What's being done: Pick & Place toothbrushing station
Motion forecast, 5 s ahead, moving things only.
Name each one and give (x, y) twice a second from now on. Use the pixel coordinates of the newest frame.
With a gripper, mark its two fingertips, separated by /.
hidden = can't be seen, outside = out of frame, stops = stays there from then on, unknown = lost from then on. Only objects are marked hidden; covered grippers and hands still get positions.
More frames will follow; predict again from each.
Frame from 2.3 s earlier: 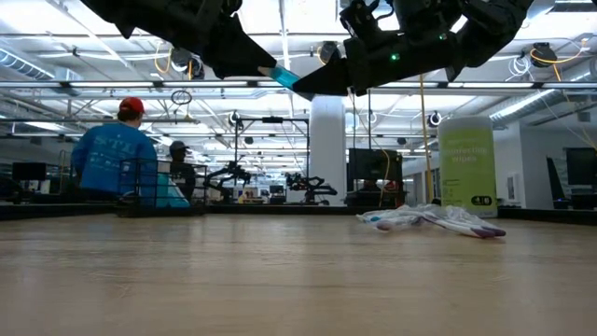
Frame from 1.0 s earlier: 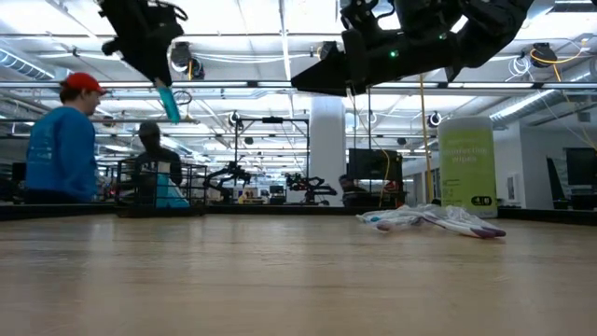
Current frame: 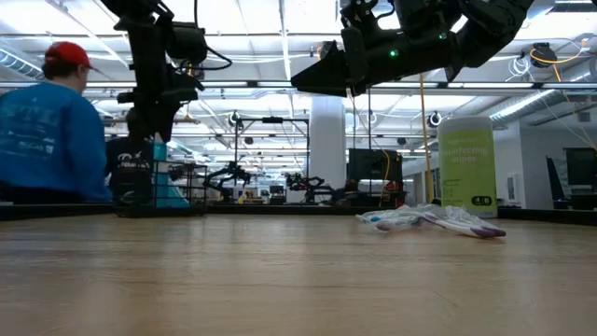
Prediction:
teal toothpaste tube: (160, 154) (163, 182) (163, 184) (162, 185) stops
wrapped purple and white toothbrush: (457, 217) (457, 217) (457, 217) (457, 217) (457, 217) (457, 217) (457, 217) (457, 218) (459, 218) (460, 206) (410, 143)
robot's left gripper: (161, 143)/(166, 143) (161, 157)/(167, 158) (160, 159)/(165, 160) (158, 159)/(168, 161) (161, 117)/(171, 116) (150, 12)/outside (145, 30)/(137, 14) (153, 51)/(146, 36) (155, 50)/(148, 35) (159, 38)/(153, 22) (172, 37)/(167, 22)
robot's right gripper: (300, 82)/(306, 87) (300, 82)/(306, 87) (301, 83)/(306, 88) (300, 83)/(306, 88) (305, 86)/(310, 92) (389, 113)/(394, 122) (450, 180)/(464, 178) (447, 197)/(461, 198) (447, 210)/(462, 211) (434, 198)/(436, 199) (370, 112)/(370, 113)

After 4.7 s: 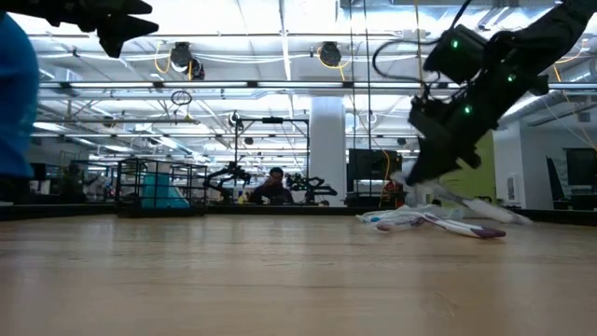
wrapped purple and white toothbrush: (461, 200) (376, 105) (373, 77) (372, 72) (372, 69) (372, 67) (371, 66) (371, 65) (371, 65) (370, 65) (340, 52)
robot's left gripper: (161, 30)/(155, 14) (193, 48)/(189, 33) (261, 70)/(256, 56) (321, 33)/(317, 16) (370, 36)/(372, 19) (365, 57)/(368, 43) (353, 48)/(359, 37) (355, 40)/(361, 28) (361, 44)/(367, 31) (363, 42)/(367, 33) (347, 28)/(348, 28)
robot's right gripper: (411, 174)/(412, 174) (356, 69)/(356, 70) (355, 30)/(355, 31) (356, 25)/(355, 26) (355, 24)/(355, 25) (356, 23)/(355, 24) (356, 19)/(356, 21) (356, 18)/(356, 19) stops

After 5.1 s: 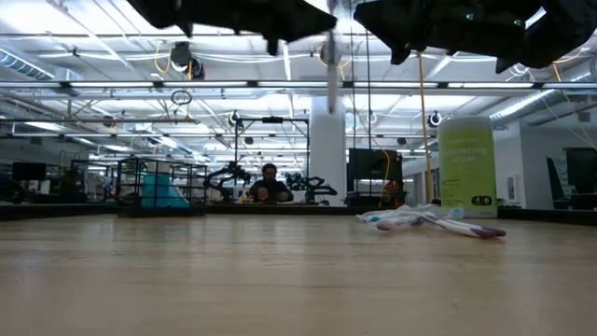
wrapped purple and white toothbrush: (332, 49) (222, 80) (192, 114) (187, 145) (190, 164) (188, 161) (190, 163) stops
robot's left gripper: (333, 22)/(334, 22) (224, 58)/(224, 58) (189, 99)/(189, 99) (192, 129)/(192, 129) (195, 147)/(196, 147) (187, 140)/(196, 139) (179, 121)/(196, 121) (176, 129)/(193, 130) (190, 89)/(205, 83) (200, 107)/(215, 101) (202, 113)/(217, 106)
robot's right gripper: (358, 12)/(357, 18) (359, 16)/(357, 23) (359, 15)/(357, 22) (359, 15)/(357, 22) (359, 16)/(357, 23) (359, 17)/(357, 24) (359, 21)/(357, 29) (359, 23)/(356, 31) (391, 123)/(393, 129) (423, 184)/(434, 186) (428, 213)/(439, 213)

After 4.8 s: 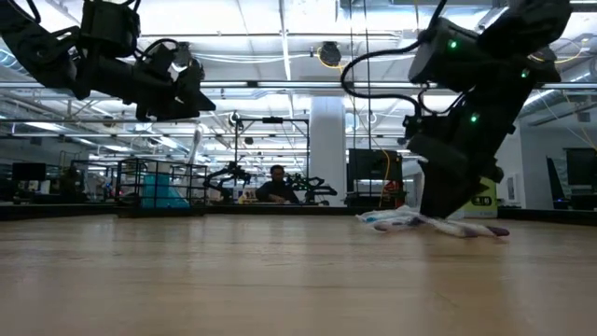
purple and white toothbrush: (453, 224) (472, 224) (437, 167) (347, 74) (340, 82) (340, 81) (340, 80) (328, 74) (259, 74) (209, 90) (189, 127)
robot's left gripper: (202, 113)/(217, 106) (202, 113)/(217, 106) (206, 113)/(220, 104) (231, 89)/(236, 73) (283, 61)/(287, 44) (325, 47)/(330, 28) (327, 42)/(331, 30) (322, 33)/(323, 31) (257, 27)/(259, 26) (198, 82)/(199, 82) (182, 121)/(183, 121)
robot's right gripper: (428, 210)/(439, 210) (430, 214)/(436, 213) (389, 145)/(390, 146) (332, 52)/(332, 53) (325, 59)/(326, 60) (325, 56)/(325, 57) (325, 56)/(325, 57) (325, 56)/(326, 59) (324, 59)/(327, 67) stops

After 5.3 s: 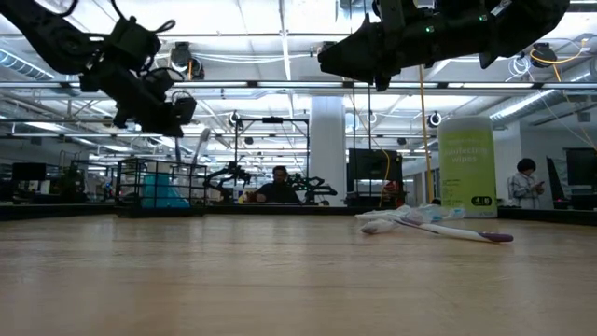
purple and white toothbrush: (177, 149) (176, 163) (177, 165) (178, 165) (179, 165) (179, 165) (181, 166) stops
purple and white toothbrush: (442, 229) (442, 229) (442, 229) (442, 229) (441, 229) (449, 227) (463, 224) (463, 224) (463, 225) (420, 191) (346, 66)
toothbrush in clear wrapper: (390, 222) (390, 222) (390, 222) (390, 222) (390, 222) (395, 223) (402, 223) stops
robot's left gripper: (181, 135)/(183, 135) (179, 149)/(184, 149) (179, 126)/(193, 125) (194, 80)/(205, 72) (200, 98)/(211, 90) (203, 107)/(215, 99) (203, 106)/(215, 98) (203, 106)/(215, 98) (204, 106)/(215, 97) (207, 101)/(217, 92) (231, 58)/(234, 43)
robot's right gripper: (325, 60)/(327, 68) (325, 60)/(328, 68) (325, 63)/(328, 71) (361, 125)/(363, 133) (393, 182)/(398, 186) (401, 219)/(405, 220) (402, 161)/(401, 163) (438, 204)/(435, 202) (432, 221)/(430, 219) (398, 178)/(397, 178) (337, 55)/(337, 56)

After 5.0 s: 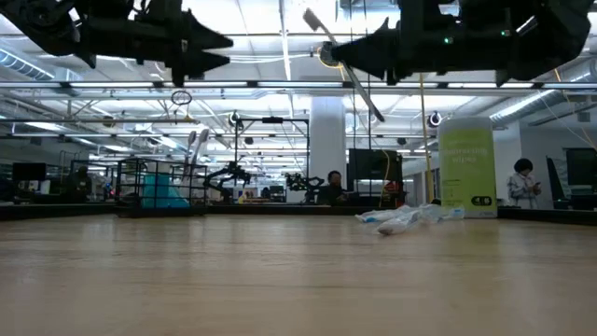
purple and white toothbrush: (346, 66) (347, 50) (347, 50) (347, 52) (347, 52) (339, 53) (296, 57) (254, 62) (225, 88) (199, 119) (193, 142)
robot's left gripper: (231, 58)/(234, 43) (263, 47)/(262, 28) (323, 38)/(326, 22) (343, 23)/(347, 4) (344, 27)/(347, 11) (345, 19)/(345, 19) outside (265, 29)/(266, 29) (213, 91)/(214, 91) (202, 110)/(203, 110) (202, 128)/(203, 128)
robot's right gripper: (337, 55)/(337, 56) (336, 36)/(336, 39) (336, 37)/(336, 39) (336, 41)/(336, 43) (336, 41)/(336, 43) (336, 41)/(336, 43) (334, 54)/(335, 61) (369, 59)/(369, 68) (396, 63)/(397, 71) stops

